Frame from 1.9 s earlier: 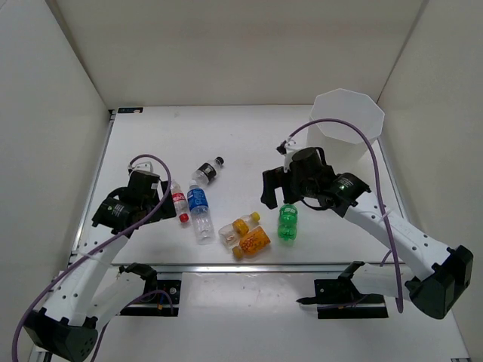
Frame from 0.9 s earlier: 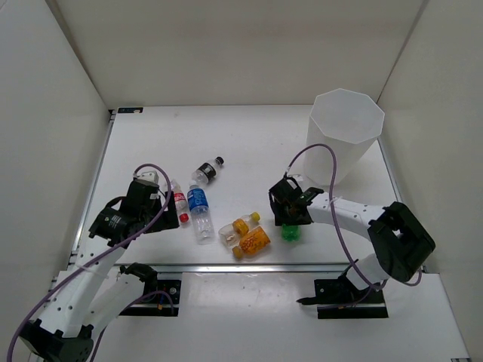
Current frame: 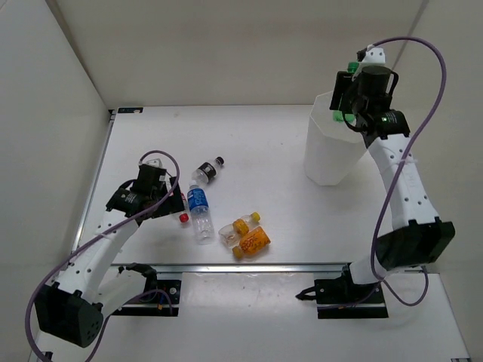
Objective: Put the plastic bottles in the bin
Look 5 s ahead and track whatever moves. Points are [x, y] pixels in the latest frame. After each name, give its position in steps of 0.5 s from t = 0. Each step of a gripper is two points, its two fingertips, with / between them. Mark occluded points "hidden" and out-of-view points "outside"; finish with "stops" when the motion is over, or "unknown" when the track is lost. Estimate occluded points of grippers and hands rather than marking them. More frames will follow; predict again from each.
clear bottle with black label: [208, 171] [208, 171] [208, 171] [208, 171] [208, 171] hidden hidden [331, 129] hidden hidden hidden
clear bottle with red label: [178, 201] [178, 201] [178, 201] [178, 201] [178, 201] [178, 201] [178, 201] [178, 201] [176, 201] [176, 183] [190, 169]
robot's left gripper: [154, 212]/[180, 206] [156, 207]/[181, 200] [153, 223]/[179, 215] [150, 222]/[175, 211] [145, 218]/[168, 204] [146, 218]/[169, 203] [153, 211]/[175, 197] [157, 206]/[178, 191] [161, 209]/[181, 195] [163, 205]/[178, 195] [192, 168]/[204, 161]
robot's right gripper: [336, 96]/[356, 97] [320, 105]/[352, 103] [247, 206]/[269, 189] [220, 172]/[246, 169] [197, 171]/[222, 174] [196, 161]/[212, 161] [256, 94]/[276, 92] [341, 111]/[365, 115] [333, 112]/[365, 116] [302, 142]/[331, 139] [234, 192]/[248, 177]

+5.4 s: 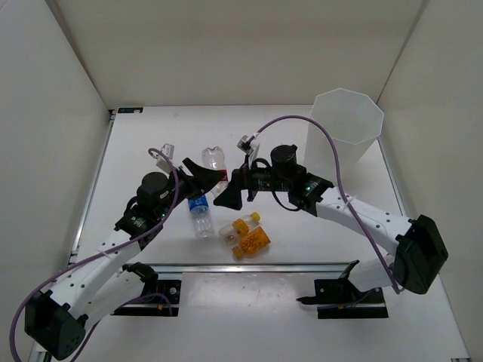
clear bottle with red label: [217, 173] [224, 169] [234, 162] [238, 146] [225, 111] [235, 116] [248, 117] [258, 117] hidden [255, 114] [256, 113]
robot's left gripper: [214, 179]/[224, 173] [218, 181]/[227, 177] [209, 180]/[223, 177] [172, 194]/[193, 184] [168, 202]/[190, 191] [164, 203]/[186, 192] [158, 206]/[182, 195] stops
robot's right gripper: [214, 200]/[225, 186] [213, 196]/[220, 190] [236, 178]/[244, 174] [342, 113]/[343, 113] [310, 120]/[311, 120] [270, 132]/[279, 129] [256, 140]/[282, 133] [238, 123]/[264, 116] [258, 130]/[280, 125] [252, 116]/[274, 113] [251, 114]/[269, 114]

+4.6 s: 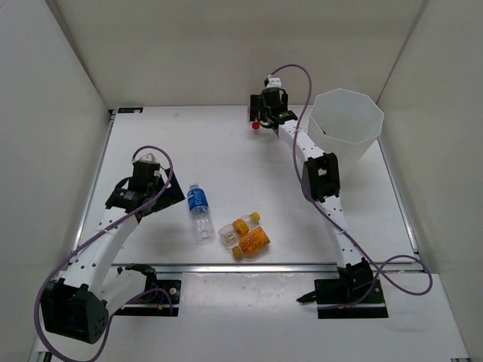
clear bottle with red label: [255, 114] [256, 113] [257, 113] [237, 94] [325, 99] [350, 124] hidden [341, 142] stops
clear bottle with blue label: [200, 213] [200, 213] [200, 213] [200, 213] [200, 213] [200, 213] [200, 213] [204, 211] [209, 184] [221, 183] [235, 178]
robot's left gripper: [158, 206]/[182, 196] [159, 205]/[182, 193] [154, 201]/[176, 188] [157, 198]/[179, 186] [165, 209]/[188, 199] [169, 213]/[192, 202] [179, 206]/[200, 196] [193, 210]/[207, 204] [195, 187]/[205, 182] [218, 185]/[226, 183] [218, 188]/[231, 186]
robot's right gripper: [255, 114]/[276, 114] [250, 116]/[266, 117] [253, 117]/[264, 118] [236, 99]/[248, 97] [332, 79]/[351, 76] [341, 125]/[364, 126] [303, 132]/[333, 123] [279, 175]/[304, 166] [249, 199]/[266, 184] [224, 208]/[235, 194] [221, 204]/[225, 199]

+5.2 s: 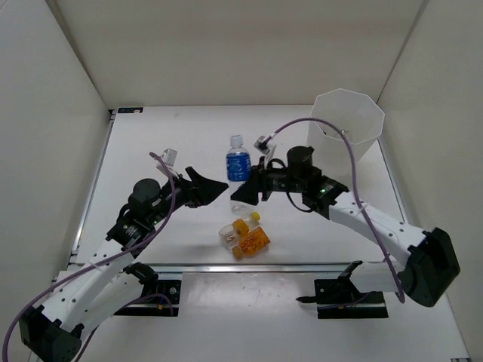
clear bottle with blue label: [239, 175] [316, 114] [334, 122] [335, 134] [335, 134] [335, 134] [335, 134] [335, 134] hidden [332, 134] [332, 134]
orange juice bottle: [252, 243] [252, 243] [252, 243] [252, 243] [252, 243] [250, 228] [251, 200] [352, 92] [354, 131] [353, 139] [352, 139]
clear bottle with yellow cap: [239, 228] [239, 228] [239, 228] [239, 228] [237, 226] [231, 217] [227, 212] [229, 215] [227, 210] stops
robot's left gripper: [213, 186]/[226, 184] [186, 199]/[207, 193] [170, 212]/[194, 205] [159, 221]/[184, 212] [160, 231]/[184, 221] [159, 231]/[183, 221] [160, 231]/[184, 221] [161, 227]/[185, 217] [160, 223]/[184, 214] [157, 229]/[181, 219] [156, 231]/[180, 221]
robot's right gripper: [232, 194]/[238, 188] [331, 104]/[346, 103] [319, 114]/[351, 108] [256, 232]/[264, 202] [253, 251]/[256, 222] [256, 248]/[258, 229] [258, 227]/[262, 209] [345, 105]/[369, 98] [306, 126]/[333, 106] [232, 217]/[226, 189] [220, 225]/[215, 201]

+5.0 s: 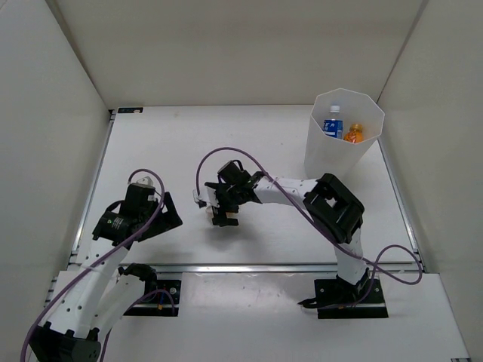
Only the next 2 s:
clear bottle with yellow cap: [225, 210] hidden [342, 92] [337, 133] [334, 137]
robot's left gripper: [156, 231]/[180, 221] [155, 230]/[180, 220] [155, 221]/[179, 211] [152, 208]/[177, 198] [130, 209]/[157, 199]
robot's right gripper: [220, 225]/[215, 201] [220, 195]/[222, 175] [329, 80]/[351, 70] [304, 99]/[334, 91] [272, 208]/[298, 196]

